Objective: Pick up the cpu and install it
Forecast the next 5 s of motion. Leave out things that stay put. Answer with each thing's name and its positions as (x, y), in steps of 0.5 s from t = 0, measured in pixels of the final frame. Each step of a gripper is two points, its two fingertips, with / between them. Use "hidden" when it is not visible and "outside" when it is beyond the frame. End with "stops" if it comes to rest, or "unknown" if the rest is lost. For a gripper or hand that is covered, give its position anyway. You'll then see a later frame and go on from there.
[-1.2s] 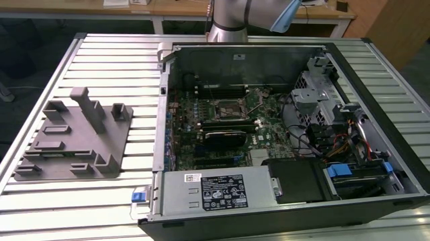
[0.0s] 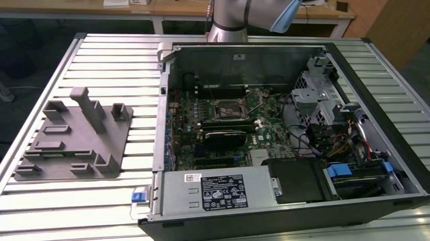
gripper: outside outside outside outside outside outside outside outside (260, 2)/(236, 1) (259, 5)/(235, 4) (258, 8)/(235, 7)

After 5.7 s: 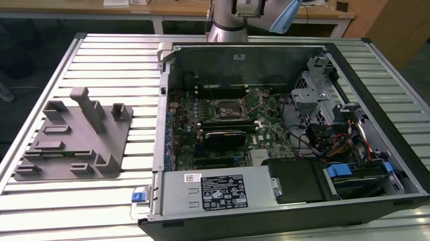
silver CPU chip: (248, 10) (247, 13) (246, 16) (246, 19) (245, 22) (245, 25) (245, 27) (244, 29) (244, 31) (244, 34) (244, 37)
gripper: (258, 13)/(235, 12) (257, 16)/(234, 16) (257, 19)/(234, 19) (257, 22)/(234, 22) (256, 25)/(233, 25) (256, 27)/(233, 27) (255, 30)/(233, 29) (255, 32)/(233, 32) (255, 34)/(233, 34) (254, 36)/(232, 36) (254, 39)/(232, 39)

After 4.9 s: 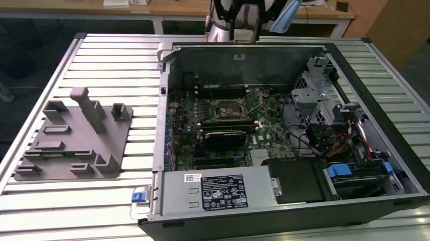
silver CPU chip: (244, 36) (243, 39) (243, 43) (242, 46) (242, 49) (242, 51) (241, 53) (241, 55) (241, 58) (240, 61) (240, 63)
gripper: (254, 39)/(232, 39) (253, 42)/(232, 42) (253, 45)/(231, 45) (252, 49)/(231, 48) (251, 51)/(230, 51) (251, 54)/(230, 54) (251, 56)/(230, 56) (250, 58)/(230, 58) (250, 61)/(229, 61) (249, 63)/(229, 63) (249, 66)/(229, 66)

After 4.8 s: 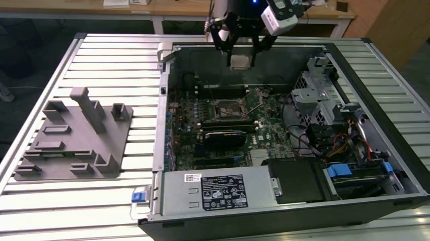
silver CPU chip: (240, 62) (240, 65) (239, 68) (239, 70) (239, 73) (239, 75) (238, 77) (238, 78) (238, 79) stops
gripper: (249, 65)/(229, 65) (249, 67)/(229, 67) (248, 70)/(229, 70) (248, 72)/(228, 73) (247, 75)/(228, 75) (247, 77)/(228, 78) (247, 79)/(228, 79) (247, 79)/(228, 79) (247, 80)/(228, 80) (246, 82)/(228, 82) (246, 85)/(228, 85)

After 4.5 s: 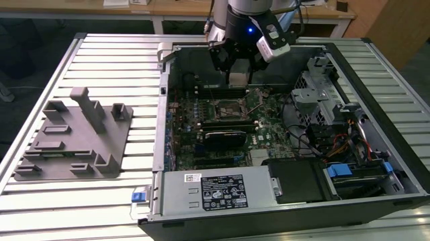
silver CPU chip: (238, 80) (238, 82) (238, 85) (237, 87) (237, 90) (235, 92) (234, 94) (234, 95) stops
gripper: (246, 82)/(228, 82) (246, 85)/(228, 85) (246, 87)/(228, 87) (246, 89)/(228, 89) (245, 91)/(227, 92) (243, 93)/(225, 94) (242, 95)/(224, 96) (242, 97)/(224, 98) stops

